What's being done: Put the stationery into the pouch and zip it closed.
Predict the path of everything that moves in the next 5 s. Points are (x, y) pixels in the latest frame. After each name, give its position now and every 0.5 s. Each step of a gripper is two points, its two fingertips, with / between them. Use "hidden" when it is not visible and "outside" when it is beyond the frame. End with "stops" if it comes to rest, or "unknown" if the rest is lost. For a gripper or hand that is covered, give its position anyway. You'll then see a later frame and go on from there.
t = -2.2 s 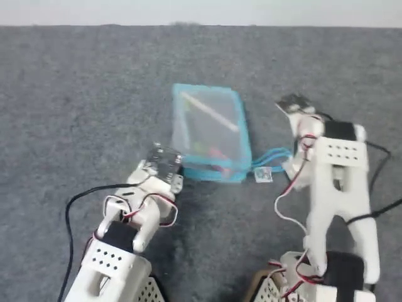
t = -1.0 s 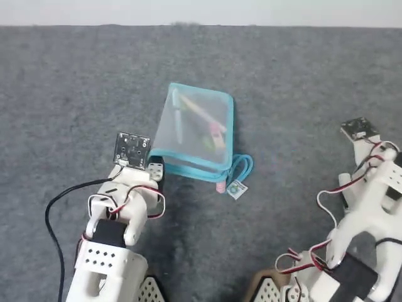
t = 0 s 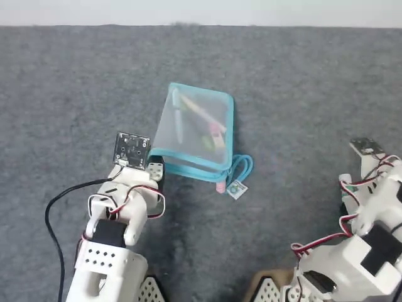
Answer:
blue mesh zipper pouch: (195, 132) (196, 131) (204, 131) (209, 130) (199, 124) (193, 122) (205, 126) (200, 128) (192, 130) (190, 126) (188, 123)
green and white glue stick: (349, 196) (343, 200) (277, 187) (222, 171) (211, 142) (201, 131) (199, 123) (197, 124) (194, 125) (191, 122) (187, 119)
left gripper: (153, 154)/(158, 155) (155, 154)/(160, 154) (165, 155)/(170, 156) (174, 156)/(178, 157) (172, 154)/(177, 155) (173, 154)/(177, 155) (174, 155)/(178, 156) (166, 147)/(170, 148) (154, 137)/(158, 137) stops
right gripper: (344, 203)/(357, 199) (339, 206)/(351, 202) (274, 194)/(286, 188) (221, 178)/(231, 170) (210, 149)/(221, 141) (208, 139)/(220, 131) (230, 151)/(244, 144) (234, 174)/(247, 166) (227, 165)/(239, 158) (229, 155)/(239, 150) (231, 145)/(239, 142)

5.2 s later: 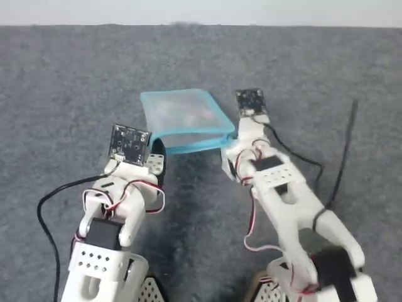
blue mesh zipper pouch: (187, 121) (205, 129) (215, 134) (189, 125) (171, 119) (168, 118) (168, 115) (181, 122) stops
green and white glue stick: (186, 118) (204, 128) (214, 133) (189, 121) (171, 113) (166, 113) (165, 109) (180, 118) stops
left gripper: (153, 137)/(158, 138) (162, 139)/(166, 140) (164, 140)/(168, 141) (140, 135)/(145, 136) (124, 134)/(129, 134) (121, 135)/(126, 136) (126, 137)/(131, 137) (133, 140)/(138, 141) (133, 140)/(138, 141) (133, 140)/(138, 141) (136, 139)/(141, 140)
right gripper: (231, 142)/(239, 138) (217, 158)/(223, 154) (206, 172)/(212, 168) (214, 179)/(221, 174) (213, 180)/(221, 175) (203, 174)/(212, 168) (209, 159)/(215, 155) (175, 171)/(180, 167) (189, 180)/(197, 174) (194, 182)/(202, 176) (207, 169)/(213, 165)

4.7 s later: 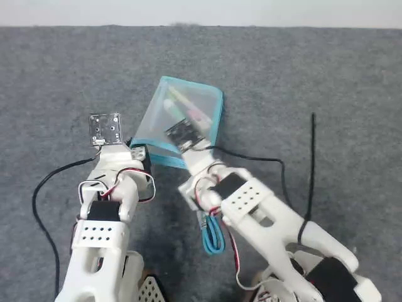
blue mesh zipper pouch: (180, 123) (187, 121) (198, 126) (192, 125) (190, 125) (189, 124) (192, 118) (197, 109) (202, 99) (203, 119) (205, 128)
green and white glue stick: (180, 118) (184, 117) (196, 121) (190, 120) (188, 118) (186, 117) (191, 113) (202, 107) (214, 101) (214, 114) (218, 118)
left gripper: (133, 140)/(138, 141) (139, 139)/(144, 140) (145, 140)/(150, 141) (144, 142)/(149, 143) (143, 142)/(148, 144) (142, 143)/(147, 144) (147, 145)/(158, 148) (156, 149)/(176, 155) (165, 153)/(195, 161) (178, 155)/(205, 167) (178, 152)/(185, 157)
right gripper: (193, 181)/(200, 176) (207, 166)/(213, 163) (189, 171)/(195, 167) (190, 173)/(198, 166) (193, 161)/(205, 150) (196, 149)/(211, 133) (202, 138)/(217, 124) (211, 129)/(221, 120) (219, 120)/(225, 116) (215, 139)/(221, 135) (217, 150)/(222, 146)

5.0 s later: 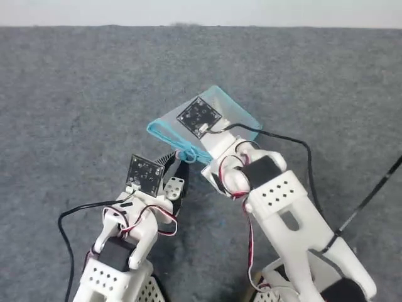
blue mesh zipper pouch: (205, 128) (219, 124) (229, 124) (239, 127) (250, 132) (271, 138) (273, 133) (272, 138) (272, 144) stops
green and white glue stick: (218, 118) (226, 117) (228, 122) (237, 125) (248, 130) (267, 135) (268, 129) (267, 135) (267, 141) stops
left gripper: (178, 152)/(185, 157) (153, 144)/(161, 146) (150, 142)/(158, 145) (157, 145)/(165, 148) (168, 147)/(175, 151) (163, 145)/(175, 147) (163, 142)/(175, 144) (152, 140)/(165, 142) (142, 138)/(155, 139) (123, 135)/(136, 132) (116, 171)/(124, 169)
right gripper: (217, 150)/(222, 146) (236, 150)/(241, 147) (251, 154)/(257, 150) (265, 157)/(270, 155) (272, 162)/(278, 160) (291, 176)/(298, 175) (295, 171)/(303, 170) (301, 171)/(322, 168) (306, 172)/(341, 167) (301, 189)/(315, 187) (296, 202)/(303, 201)

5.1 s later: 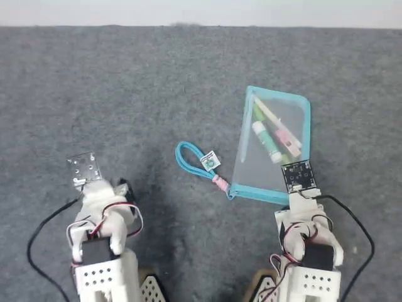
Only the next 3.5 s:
left gripper: (116, 180)/(122, 178) (111, 185)/(117, 183) (106, 189)/(112, 187) stops

